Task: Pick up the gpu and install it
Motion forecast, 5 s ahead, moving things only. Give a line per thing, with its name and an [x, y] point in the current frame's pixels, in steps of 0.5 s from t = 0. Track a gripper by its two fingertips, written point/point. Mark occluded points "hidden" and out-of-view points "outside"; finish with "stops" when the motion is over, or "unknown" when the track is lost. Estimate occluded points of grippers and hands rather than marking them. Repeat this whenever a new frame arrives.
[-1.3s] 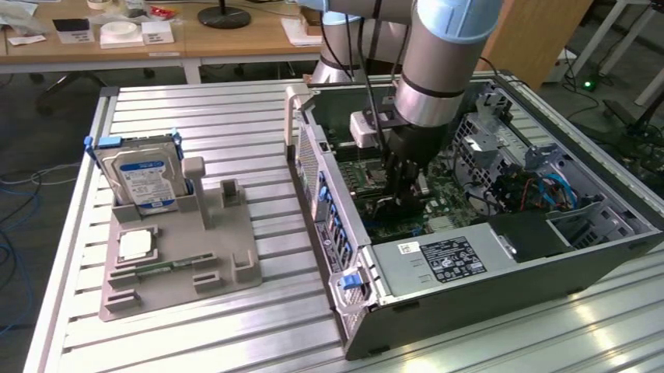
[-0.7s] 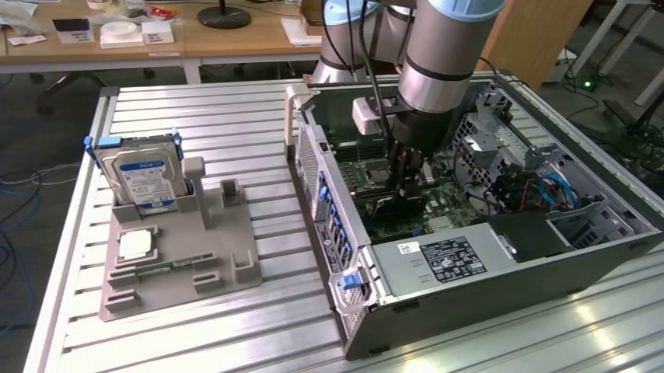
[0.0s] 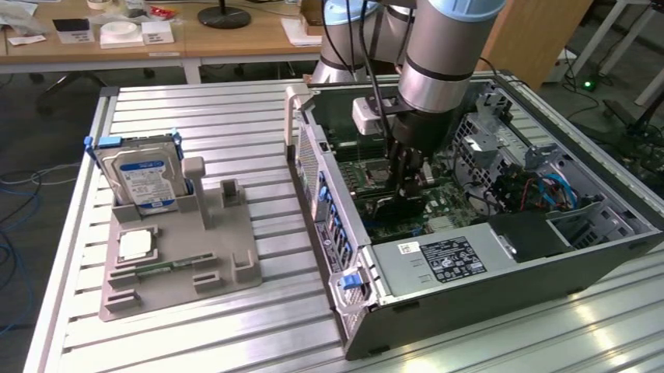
gripper: [392, 189]/[398, 201] [393, 191]/[397, 199] [395, 195]/[395, 195] [394, 195]/[394, 195] [391, 195]/[391, 195] [390, 195]/[390, 195] [390, 195]/[390, 195] [390, 195]/[390, 195] [384, 196]/[384, 196] [382, 196]/[382, 197] [378, 197]/[378, 197]

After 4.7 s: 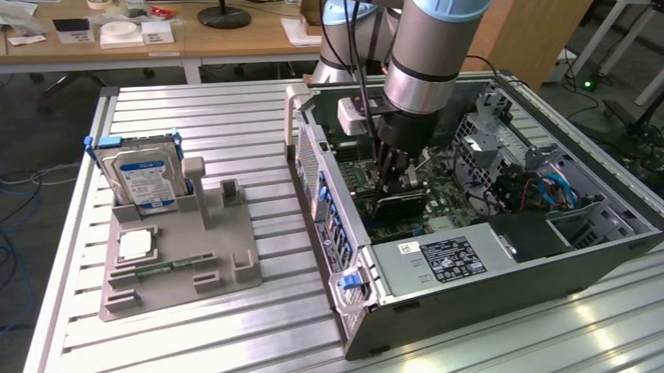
gripper: [380, 197]/[381, 197] [376, 197]/[376, 197] [371, 198]/[371, 198] [370, 199]/[370, 199] [368, 202]/[369, 202] [368, 203]/[368, 203] [369, 199]/[369, 200] [370, 199]/[370, 199] [379, 197]/[379, 198] [390, 196]/[391, 196] [394, 195]/[394, 196]

